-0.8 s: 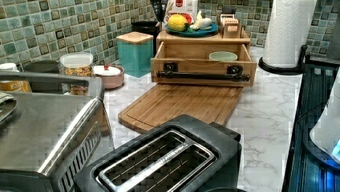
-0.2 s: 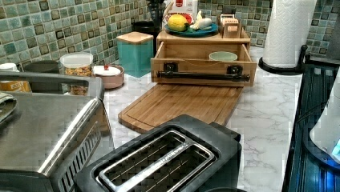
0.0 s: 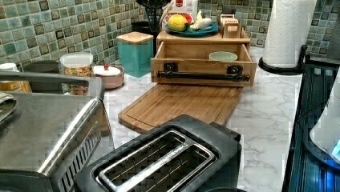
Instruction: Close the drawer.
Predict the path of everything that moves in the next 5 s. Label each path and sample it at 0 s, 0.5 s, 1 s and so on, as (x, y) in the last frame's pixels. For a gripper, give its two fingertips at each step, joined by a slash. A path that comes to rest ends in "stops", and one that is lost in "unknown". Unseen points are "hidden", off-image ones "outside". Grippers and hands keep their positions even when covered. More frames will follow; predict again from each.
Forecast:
black robot gripper: (155, 32)/(153, 31) (163, 43)/(162, 41) (165, 53)/(165, 50) (167, 66)/(168, 63) (180, 83)/(180, 80) (194, 97)/(195, 94) (196, 100)/(196, 97) (202, 99)/(203, 96) (208, 98)/(209, 95) (205, 91)/(205, 88) (199, 83)/(199, 81)

